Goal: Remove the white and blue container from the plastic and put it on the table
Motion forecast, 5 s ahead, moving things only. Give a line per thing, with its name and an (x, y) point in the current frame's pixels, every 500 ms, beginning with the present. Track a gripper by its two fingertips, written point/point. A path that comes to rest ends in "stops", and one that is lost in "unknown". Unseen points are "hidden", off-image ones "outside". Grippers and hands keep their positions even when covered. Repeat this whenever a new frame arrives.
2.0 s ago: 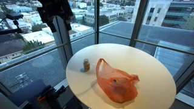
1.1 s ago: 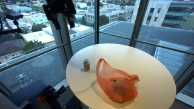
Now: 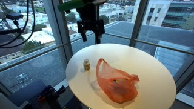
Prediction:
gripper: (98, 44)/(86, 42) (101, 53)/(89, 49) (101, 53)/(89, 50) (109, 53)/(96, 52) (116, 61)/(103, 59) (119, 69)/(106, 66) (120, 75)/(107, 71) (120, 81)/(107, 76) (121, 89)/(108, 82) (119, 93)/(106, 85) (119, 92)/(107, 84)

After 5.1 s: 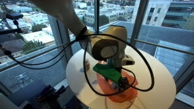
white and blue container: (119, 88) (119, 87) (119, 86) (120, 83) (119, 79) (115, 72) (111, 72) (108, 74) (107, 75) (108, 73) (109, 70)
gripper: (119, 91)/(107, 83) (120, 91)/(109, 82) (121, 90)/(112, 82) (121, 89)/(114, 83) (122, 83)/(115, 78) (117, 77)/(109, 72) (114, 73)/(106, 69) (109, 79)/(101, 74) (106, 84)/(99, 80) (107, 83)/(100, 79) (110, 75)/(103, 71)

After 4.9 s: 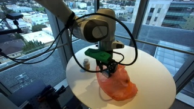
white and blue container: (109, 72) (111, 61) (106, 52) (100, 51) (99, 60) (98, 69) (96, 71) (94, 74) stops
gripper: (110, 77)/(102, 73) (111, 66)/(103, 62) (106, 55)/(99, 54) (101, 55)/(94, 54) (101, 64)/(94, 62) (100, 72)/(93, 70) (98, 74)/(91, 73) (97, 75)/(89, 74) (99, 73)/(89, 71) (104, 68)/(94, 64) (105, 60)/(94, 56)

